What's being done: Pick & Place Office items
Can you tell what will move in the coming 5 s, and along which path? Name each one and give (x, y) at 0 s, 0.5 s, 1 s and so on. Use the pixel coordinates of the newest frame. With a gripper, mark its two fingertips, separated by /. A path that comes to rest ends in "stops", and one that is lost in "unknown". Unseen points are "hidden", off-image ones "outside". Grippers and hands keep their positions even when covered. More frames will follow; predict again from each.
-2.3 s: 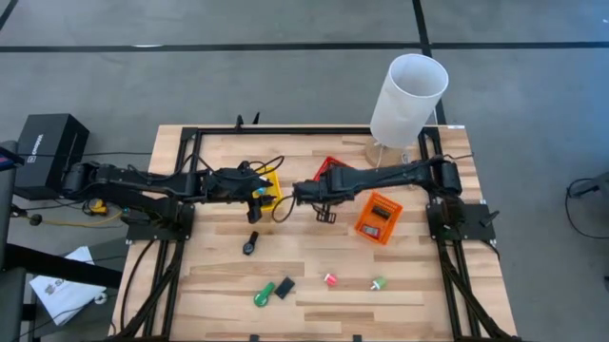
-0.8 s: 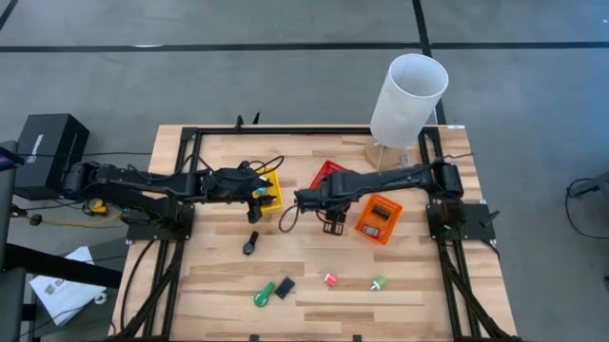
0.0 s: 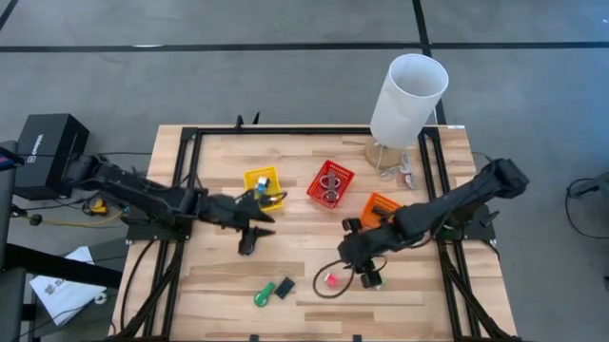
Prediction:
black rectangular block: (285, 288) (285, 288) (285, 288) (285, 288) (285, 288) (285, 288) (283, 287) (282, 286) (284, 274) (288, 255) (295, 251)
robot's left gripper: (275, 221)/(275, 231) (296, 256)/(296, 269) (292, 274)/(294, 286) (285, 277)/(287, 289) (285, 273)/(289, 291) (284, 274)/(289, 292) (284, 275)/(287, 293) (283, 274)/(285, 285) (289, 265)/(290, 275) (296, 246)/(298, 256) (298, 246)/(299, 256)
robot's right gripper: (344, 268)/(341, 256) (346, 267)/(341, 256) (343, 263)/(338, 252) (344, 268)/(338, 257) (344, 268)/(338, 257) (344, 268)/(338, 257) (344, 268)/(338, 257) (342, 268)/(337, 257) (334, 264)/(328, 253) (329, 265)/(323, 254) (301, 258)/(297, 249)

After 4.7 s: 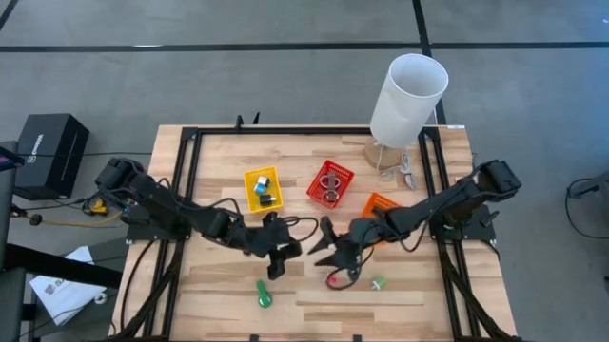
robot's left gripper: (298, 243)/(299, 254) (298, 246)/(300, 256) (305, 246)/(305, 257) (306, 249)/(306, 259) (306, 248)/(306, 260) (306, 248)/(306, 260) (306, 245)/(306, 262) (301, 234)/(301, 253) (297, 228)/(294, 248) stops
robot's right gripper: (315, 266)/(310, 256) (298, 258)/(294, 249) (295, 258)/(291, 250) (294, 256)/(292, 253) (295, 257)/(293, 254) (295, 257)/(294, 254) (296, 254)/(294, 251) (314, 248)/(312, 244) (367, 225)/(367, 221) (375, 228)/(375, 224) (382, 229)/(382, 219)

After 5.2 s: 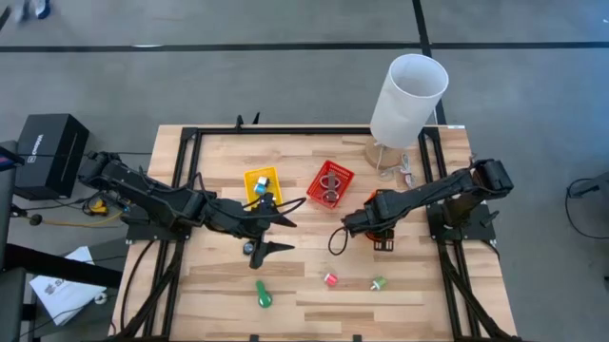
robot's left gripper: (297, 226)/(295, 246) (295, 227)/(293, 246) (285, 239)/(282, 256) (281, 246)/(277, 263) (282, 240)/(280, 257) stops
robot's right gripper: (383, 228)/(384, 216) (369, 229)/(369, 217) (343, 237)/(340, 225) (342, 243)/(339, 231) (343, 256)/(342, 244) (339, 256)/(342, 245) (338, 272)/(342, 261) (328, 284)/(332, 274) stops

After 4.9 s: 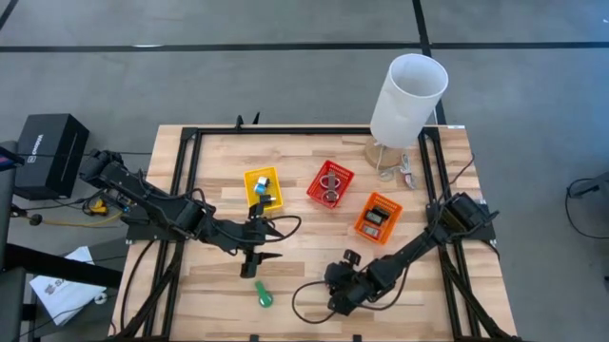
small pink stamp: (330, 279) hidden hidden (311, 251) (301, 248) (295, 246) (294, 245) (292, 236) (284, 215) (270, 195) (266, 197)
robot's left gripper: (284, 236)/(282, 254) (284, 236)/(282, 254) (283, 242)/(281, 257) (294, 248)/(291, 263) (302, 243)/(299, 257) (303, 244)/(301, 255) (303, 244)/(302, 252) (302, 237)/(301, 245) (290, 212)/(291, 219) (268, 186)/(271, 194) (263, 192)/(266, 200)
robot's right gripper: (326, 282)/(330, 272) (325, 278)/(327, 271) (324, 274)/(325, 266) (309, 258)/(309, 252) (298, 254)/(298, 248) (294, 250)/(294, 244) (294, 251)/(294, 244) (297, 248)/(298, 237) (315, 229)/(318, 217) (317, 241)/(319, 228) (313, 244)/(315, 231)

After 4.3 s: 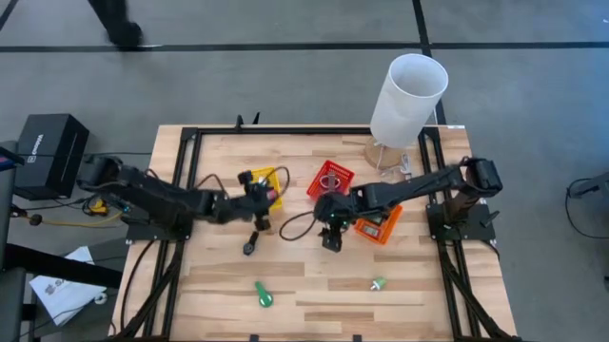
small pink stamp: (272, 195) (268, 197) (263, 198) (261, 200) stops
robot's left gripper: (274, 189)/(277, 197) (265, 192)/(268, 199) (262, 192)/(265, 202) (265, 186)/(269, 198) (267, 191)/(270, 204) (265, 232)/(265, 244) (243, 232)/(248, 242) (248, 231)/(255, 239) (250, 236)/(256, 242) stops
robot's right gripper: (319, 234)/(322, 221) (315, 244)/(317, 231) (313, 244)/(314, 231) (310, 245)/(312, 231) (309, 240)/(310, 227) (310, 246)/(311, 233) (309, 246)/(311, 232) (308, 239)/(310, 226) stops

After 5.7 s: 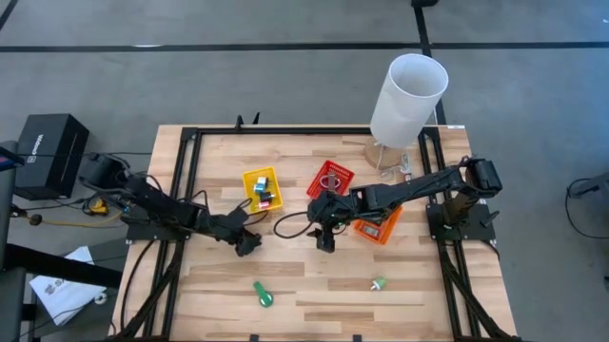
black wristwatch: (253, 242) (257, 237) (261, 236) (264, 239) (265, 239) (272, 239) (273, 237) (276, 232) (291, 219) (323, 197) hidden
robot's left gripper: (257, 239)/(260, 244) (260, 239)/(260, 240) (268, 237)/(267, 237) (269, 243)/(269, 244) (269, 244)/(269, 244) (275, 244)/(275, 245) (276, 245)/(276, 245) (278, 242)/(275, 249) (280, 229)/(279, 241) stops
robot's right gripper: (308, 235)/(309, 221) (307, 235)/(309, 221) (295, 235)/(294, 220) (277, 239)/(275, 223) (269, 240)/(268, 224) (269, 236)/(269, 222) (270, 231)/(270, 227) (272, 224)/(272, 223) (282, 214)/(282, 214) (324, 179)/(324, 179) (328, 178)/(329, 176)

